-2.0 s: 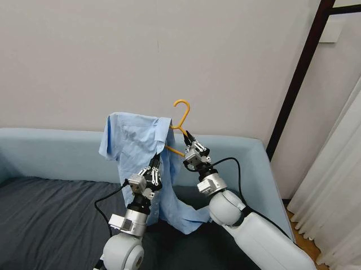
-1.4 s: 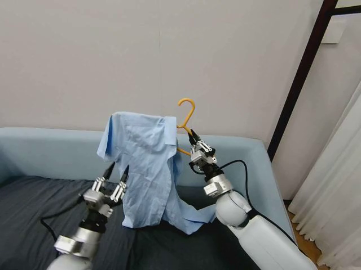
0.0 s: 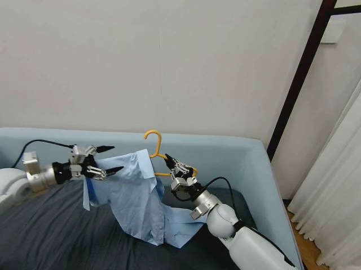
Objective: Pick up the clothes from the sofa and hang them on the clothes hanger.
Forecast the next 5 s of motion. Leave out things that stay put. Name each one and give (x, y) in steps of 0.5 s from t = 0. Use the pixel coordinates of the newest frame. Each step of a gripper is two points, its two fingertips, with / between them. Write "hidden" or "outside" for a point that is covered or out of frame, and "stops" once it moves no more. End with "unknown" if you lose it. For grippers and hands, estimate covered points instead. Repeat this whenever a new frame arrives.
light blue shirt: (141, 198) (140, 199) (141, 200) (142, 201) (141, 200) (135, 213) (133, 217) stops
orange clothes hanger: (149, 160) (148, 161) (148, 160) (148, 158) (139, 154) (130, 170) (126, 175) (128, 176) (128, 176) (125, 176) (122, 176)
robot's left gripper: (115, 149)/(123, 167) (125, 152)/(131, 168) (128, 161)/(130, 167) (128, 166)/(129, 167) (125, 160)/(125, 162) (116, 178)/(116, 180) (112, 181)/(113, 183) (115, 184)/(115, 186) (116, 184)/(116, 185) (109, 183)/(109, 185) (107, 183)/(108, 185)
robot's right gripper: (167, 157)/(166, 158) (166, 157)/(165, 158) (166, 154)/(165, 155) (167, 152)/(164, 155) (167, 175)/(154, 189) (186, 193)/(176, 209) (173, 204)/(168, 221) (165, 209)/(161, 220) (167, 212)/(166, 214) (164, 210)/(162, 215) (164, 205)/(154, 217)

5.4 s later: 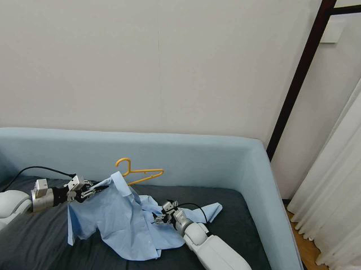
light blue shirt: (131, 218) (132, 219) (133, 219) (137, 216) (143, 210) (149, 204) (152, 196) (156, 188) (156, 184) (155, 183) (154, 182)
orange clothes hanger: (119, 177) (121, 179) (123, 180) (127, 177) (132, 174) (137, 170) (137, 169) (137, 168) (140, 163) (144, 154) (148, 146)
robot's left gripper: (106, 184)/(106, 186) (109, 187)/(109, 188) (109, 187)/(110, 188) (110, 188)/(110, 189) (117, 176)/(118, 177) (121, 181)/(122, 182) (122, 182)/(123, 183) (123, 181)/(123, 182) (126, 169)/(127, 170) (124, 148)/(125, 149) (129, 146)/(130, 147)
robot's right gripper: (168, 201)/(154, 212) (169, 201)/(158, 212) (171, 208)/(166, 213) (168, 213)/(168, 213) (184, 183)/(183, 183) (202, 155)/(202, 155) (204, 132)/(204, 132) (206, 118)/(206, 118) (193, 131)/(193, 131) (195, 182)/(192, 185) (192, 154)/(179, 164)

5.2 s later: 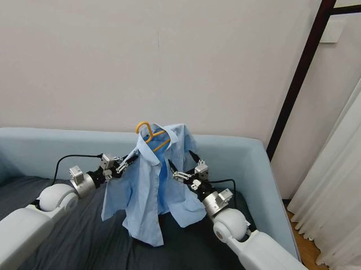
light blue shirt: (153, 181) (155, 185) (156, 188) (157, 189) (156, 187) (155, 183) (156, 171) (160, 183) (171, 196) (182, 199) (188, 200)
orange clothes hanger: (149, 142) (152, 148) (154, 153) (155, 154) (153, 150) (152, 145) (150, 131) (160, 147) (179, 163) (191, 168) (200, 170)
robot's left gripper: (135, 155)/(136, 156) (143, 174)/(144, 175) (143, 169)/(144, 170) (140, 166)/(141, 167) (138, 163)/(139, 164) (133, 160)/(135, 162) (132, 147)/(133, 148) (135, 151)/(135, 153) (159, 162)/(159, 163) (170, 166)/(170, 167) (179, 167)/(179, 169)
robot's right gripper: (189, 152)/(171, 160) (184, 153)/(165, 160) (188, 156)/(177, 159) (180, 159)/(180, 159) (177, 165)/(176, 165) (172, 165)/(172, 165) (169, 173)/(162, 182) (220, 135)/(209, 154) (229, 165)/(224, 186) (229, 174)/(224, 190) (225, 185)/(224, 192)

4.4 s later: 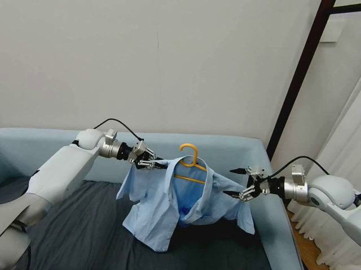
light blue shirt: (180, 199) (188, 200) (189, 200) (191, 189) (195, 175) (198, 165) (194, 157) (184, 148) (177, 142) (181, 145) (182, 146)
orange clothes hanger: (189, 168) (199, 170) (202, 170) (204, 156) (207, 138) (211, 121) (205, 108) (187, 93) (173, 83) (179, 89) (180, 89)
robot's left gripper: (167, 165)/(167, 167) (177, 167)/(177, 169) (182, 166)/(182, 167) (170, 146)/(169, 155) (124, 123)/(134, 135) (113, 153)/(129, 160) (132, 176)/(150, 180) (142, 163)/(160, 166) (149, 154)/(168, 155) (163, 140)/(181, 140) (168, 128)/(177, 127)
robot's right gripper: (231, 172)/(225, 190) (226, 183)/(224, 192) (225, 189)/(225, 189) (226, 177)/(226, 178) (233, 163)/(233, 163) (228, 140)/(228, 140) (221, 125)/(220, 125) (199, 108)/(199, 108) (187, 108)/(187, 109) (193, 113)/(192, 113) (193, 113)/(192, 113)

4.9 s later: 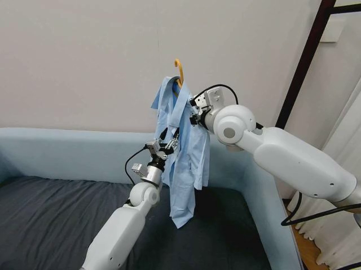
light blue shirt: (182, 146) (184, 146) (187, 145) (190, 144) (206, 137) (225, 110) (269, 96) (288, 106) (290, 117) (306, 123) (313, 124)
orange clothes hanger: (180, 89) (183, 89) (188, 87) (193, 85) (217, 74) (249, 44) (312, 16) (320, 16) (322, 41) (336, 65) (346, 57)
robot's left gripper: (167, 130)/(178, 129) (170, 125)/(172, 125) (171, 106)/(171, 106) (171, 122)/(172, 122) (147, 160)/(158, 161) (125, 186)/(145, 184) (125, 183)/(145, 181) (123, 181)/(143, 179) (125, 182)/(145, 180) (130, 185)/(149, 183) (128, 187)/(149, 185)
robot's right gripper: (193, 113)/(193, 113) (196, 112)/(195, 112) (198, 111)/(198, 111) (201, 111)/(201, 111) (225, 101)/(225, 101) (250, 68)/(250, 68) (305, 52)/(304, 52) (322, 51)/(321, 51) (325, 71)/(324, 71) (355, 92)/(355, 92) outside

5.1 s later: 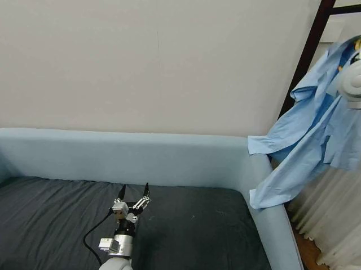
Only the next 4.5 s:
light blue shirt: (315, 124) (311, 111) (308, 112) (308, 111) (310, 107) (310, 108) (308, 110) (308, 110) (308, 104) (310, 103)
orange clothes hanger: (348, 55) (346, 27) (343, 31) (343, 31) (345, 28) (342, 30) (338, 34) (335, 37) (336, 39) (334, 40)
robot's left gripper: (126, 186)/(146, 184) (117, 185)/(137, 183) (114, 186)/(134, 183) (112, 186)/(132, 182) (115, 181)/(134, 178) (118, 178)/(137, 175) (117, 178)/(136, 175) (116, 180)/(135, 177) (113, 189)/(132, 185) (101, 187)/(122, 184)
robot's right gripper: outside outside/(360, 53) (342, 50)/(342, 50) (342, 58)/(341, 58) (347, 52)/(346, 52) (350, 54)/(349, 55) (340, 62)/(340, 62) (330, 58)/(325, 58) (304, 49)/(282, 48) (266, 109)/(246, 113)

